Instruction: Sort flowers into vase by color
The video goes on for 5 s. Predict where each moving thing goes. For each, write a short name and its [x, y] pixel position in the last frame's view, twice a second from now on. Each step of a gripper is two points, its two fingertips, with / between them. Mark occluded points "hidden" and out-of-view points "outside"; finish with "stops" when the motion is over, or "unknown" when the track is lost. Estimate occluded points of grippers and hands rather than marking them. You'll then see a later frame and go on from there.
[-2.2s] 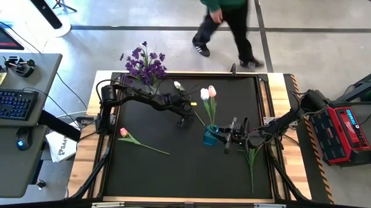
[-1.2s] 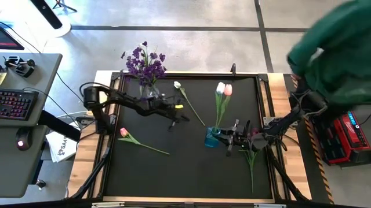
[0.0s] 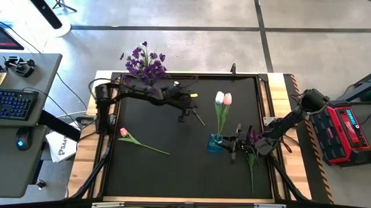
blue glass vase: [215, 144] [219, 140] stops
white tulip: [219, 115] [222, 116] [221, 120] [218, 125] [216, 130] [214, 132] [214, 134] stops
pale pink tulip: [224, 116] [227, 117] [225, 119] [222, 122] [220, 124] [220, 123] [222, 120] [223, 117] stops
white tulip: [187, 101] [187, 101] [187, 104] [186, 107] [186, 111] [184, 123] [182, 136] [180, 149] [173, 148] [179, 157] [183, 159]
left gripper: [189, 114]/[195, 102] [187, 112]/[194, 101] [187, 112]/[193, 104] [187, 113]/[191, 108] [188, 114]/[189, 112] [186, 125]/[187, 123] [184, 138]/[185, 136] [182, 151]/[183, 149] [170, 150]/[172, 147] [174, 155]/[175, 153] [178, 157]/[179, 155]
right gripper: [216, 144]/[218, 136] [219, 141]/[222, 134] [219, 142]/[224, 134] [220, 145]/[224, 135] [220, 147]/[225, 136] [224, 154]/[228, 142] [230, 163]/[232, 149] [235, 172]/[236, 157] [235, 176]/[231, 160] [228, 182]/[227, 172] [223, 182]/[221, 171]

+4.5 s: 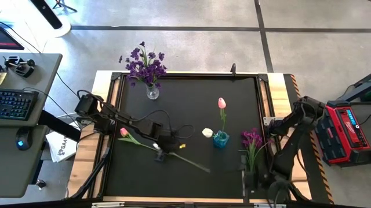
white tulip: [179, 157] [183, 159] [187, 161] [191, 163] [194, 166] [196, 168] [195, 166] [194, 164] [214, 163] [214, 171] [206, 184]
pink tulip: [140, 143] [144, 147] [149, 150] [154, 154] [157, 157] stops
left gripper: [174, 155]/[175, 153] [178, 157]/[179, 155] [181, 159]/[182, 158] [185, 162]/[185, 160] [188, 165]/[189, 163] [190, 158]/[190, 146] [182, 158]/[182, 140] [170, 168]/[169, 150] [162, 172]/[164, 155] [186, 170]/[186, 163] [199, 175]/[202, 167]
right gripper: [228, 182]/[227, 172] [223, 182]/[221, 171] [217, 182]/[216, 171] [212, 181]/[210, 171] [207, 180]/[207, 170] [206, 177]/[206, 173] [203, 173]/[205, 171] [200, 168]/[201, 166] [218, 165]/[219, 163] [216, 172]/[216, 170] [208, 181]/[207, 179]

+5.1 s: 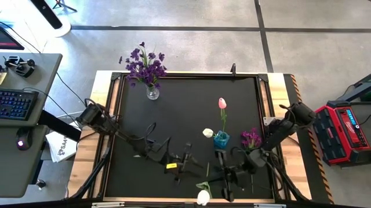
white tulip: [205, 186] [199, 180] [199, 182] [205, 170] [205, 168] [220, 150] [236, 132] [240, 123] [229, 126] [224, 127] [225, 124]
left gripper: [201, 176]/[205, 168] [202, 174]/[206, 170] [201, 173]/[202, 170] [200, 165]/[200, 161] [201, 164]/[201, 160] [195, 158]/[194, 152] [190, 152]/[188, 145] [187, 148]/[184, 140] [187, 148]/[184, 140] [179, 149]/[175, 141] [165, 150]/[161, 141]
right gripper: [206, 183]/[206, 180] [201, 177]/[201, 175] [201, 179]/[201, 177] [205, 170]/[205, 168] [204, 168]/[205, 166] [219, 151]/[220, 149] [234, 134]/[235, 132] [238, 124]/[239, 122] [227, 126]/[230, 122] [228, 138]/[232, 127] [237, 159]/[242, 150]

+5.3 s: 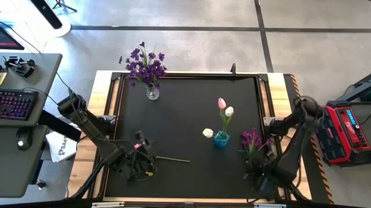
magenta flower bunch: [251, 154] [251, 154] [245, 154] [245, 139] [240, 128] [195, 181] [185, 166] [181, 162] [180, 165] [170, 157] [139, 112]
left gripper: [162, 150]/[158, 140] [163, 148]/[159, 139] [163, 148]/[159, 139] [163, 148]/[159, 139] [165, 166]/[164, 153] [173, 179]/[178, 168] [182, 169]/[188, 158] [187, 167]/[192, 158] [189, 166]/[191, 163] [171, 161]/[172, 159] [149, 118]/[148, 116]
right gripper: [243, 175]/[255, 169] [246, 172]/[253, 170] [245, 170]/[248, 169] [248, 159]/[250, 158] [235, 150]/[237, 147] [206, 180]/[206, 178] [196, 171]/[196, 169] [193, 168]/[193, 166] [193, 170]/[193, 166] [202, 166]/[202, 164] [209, 169]/[209, 167]

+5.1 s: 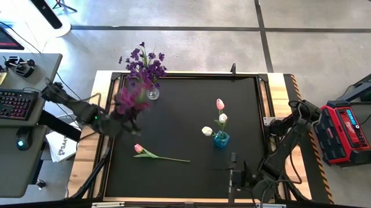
magenta flower bunch: [133, 102] [133, 91] [136, 84] [140, 79] [144, 75] [144, 76] stops
left gripper: [145, 109]/[144, 106] [149, 96]/[147, 94] [150, 90]/[148, 88] [153, 88]/[151, 86] [155, 86]/[154, 84] [154, 86]/[152, 84] [155, 87]/[153, 85] [155, 87]/[153, 86] [155, 88]/[152, 85] stops
right gripper: [210, 170]/[210, 168] [208, 164]/[208, 162] [206, 164]/[206, 162] stops

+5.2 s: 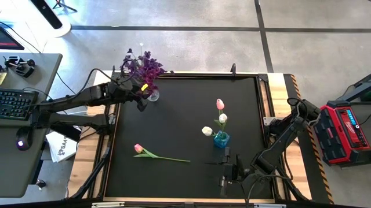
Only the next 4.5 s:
pink tulip: [158, 157] [158, 157] [158, 157] [158, 157] [159, 156] [161, 155] [165, 156] [174, 165] stops
left gripper: [157, 90]/[150, 83] [151, 96]/[147, 86] [146, 119]/[144, 107] [143, 170]/[140, 156] [141, 172]/[140, 161] [139, 174]/[139, 165] [137, 176]/[139, 169] [138, 176]/[139, 170] [143, 172]/[143, 166] [143, 172]/[143, 166]
right gripper: [204, 164]/[205, 162] [202, 165]/[202, 163] [193, 172]/[193, 167] [173, 188]/[174, 174] [169, 176]/[170, 167] [164, 165]/[165, 159] [165, 158]/[166, 156] [188, 174]/[190, 172] [166, 179]/[172, 161] [157, 183]/[169, 162]

